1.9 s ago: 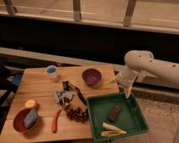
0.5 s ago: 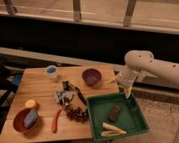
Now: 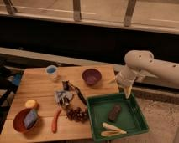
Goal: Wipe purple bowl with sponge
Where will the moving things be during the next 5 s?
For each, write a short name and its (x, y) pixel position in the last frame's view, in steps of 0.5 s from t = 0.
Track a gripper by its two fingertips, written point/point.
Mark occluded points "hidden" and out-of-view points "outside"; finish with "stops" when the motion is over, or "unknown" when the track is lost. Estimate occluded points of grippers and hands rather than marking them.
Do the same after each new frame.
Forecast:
robot's right gripper: (110, 84)/(127, 96) (110, 85)/(127, 96) (94, 87)/(113, 95) (84, 90)/(104, 96) (82, 90)/(102, 96) (66, 90)/(86, 93) (57, 92)/(77, 93) (54, 93)/(74, 93) (41, 96)/(63, 95) (29, 102)/(51, 98) (27, 104)/(50, 99)

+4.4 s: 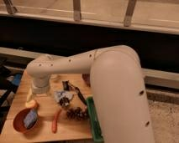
blue sponge: (31, 119) (31, 119) (31, 119) (31, 119) (31, 119) (31, 118) (33, 117) (36, 110) (51, 101) (62, 93) (70, 85)
red bowl: (26, 120) (26, 120) (26, 120) (26, 120) (26, 120) (26, 120) (27, 119) (29, 117) (35, 113) (36, 112) (36, 112)
round orange object: (32, 105) (32, 105) (32, 105) (32, 105) (32, 105) (32, 105) (32, 104) (32, 103) (33, 100) stops
robot's right gripper: (31, 100)/(53, 96) (27, 104)/(50, 99) (28, 105)/(50, 101) (27, 109)/(49, 105) (25, 112)/(47, 109) (29, 114)/(42, 112) (36, 111)/(38, 111) (39, 105)/(40, 104) (55, 97)/(57, 97) (73, 85)/(74, 85) (78, 82)/(79, 82)

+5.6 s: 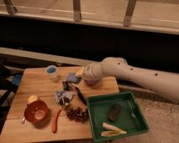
blue sponge: (74, 78) (84, 68) (91, 67) (95, 68) (97, 69) (98, 72) (99, 75) (95, 77) (94, 77) (96, 75) (93, 74)
robot's right gripper: (81, 75)/(82, 76) (90, 66)/(91, 66) (99, 64)/(99, 65) (102, 67)/(103, 67) (102, 67)/(103, 68) (105, 71)/(106, 72) (105, 73)/(106, 74) (101, 73)/(101, 74) (99, 75)/(100, 75) (103, 73)/(104, 73) (97, 70)/(98, 71)

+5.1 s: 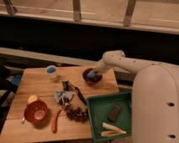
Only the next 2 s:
blue sponge: (92, 74) (98, 78) (97, 78) (95, 78) (95, 78)
robot's right gripper: (97, 71)/(98, 72) (103, 75)/(104, 75) (105, 74)/(106, 74) (97, 74)/(98, 74) (103, 74)/(104, 74)

